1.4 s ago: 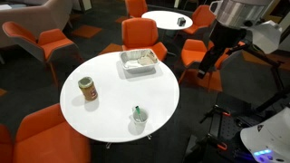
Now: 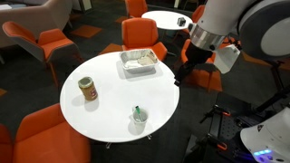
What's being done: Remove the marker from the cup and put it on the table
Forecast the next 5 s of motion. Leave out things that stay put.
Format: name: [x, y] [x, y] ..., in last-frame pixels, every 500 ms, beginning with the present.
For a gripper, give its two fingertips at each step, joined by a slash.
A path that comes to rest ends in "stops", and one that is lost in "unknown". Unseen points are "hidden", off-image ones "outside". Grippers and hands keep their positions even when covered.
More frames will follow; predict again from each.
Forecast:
green-capped marker: [140, 115] [140, 115] [140, 115] [140, 115] [140, 115] [140, 115] [140, 115] [140, 115] [146, 108] [152, 102] [156, 100]
gripper: [187, 74]/[177, 84] [176, 84]/[166, 94] [166, 90]/[156, 100] [153, 98]/[144, 109] [143, 108]/[138, 114] [143, 112]/[139, 117] [142, 113]/[138, 117] [139, 114]/[138, 115] [140, 109]/[138, 110] [156, 98]/[155, 99] [159, 104]/[158, 105]

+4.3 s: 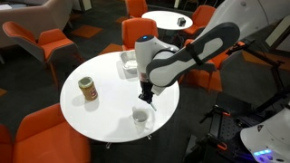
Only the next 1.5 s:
green-capped marker: [150, 104] [154, 101] [158, 98] [161, 96]
gripper: [149, 102]/[148, 103] [159, 102]/[158, 103] [159, 100]/[159, 101] [163, 92]/[160, 95]

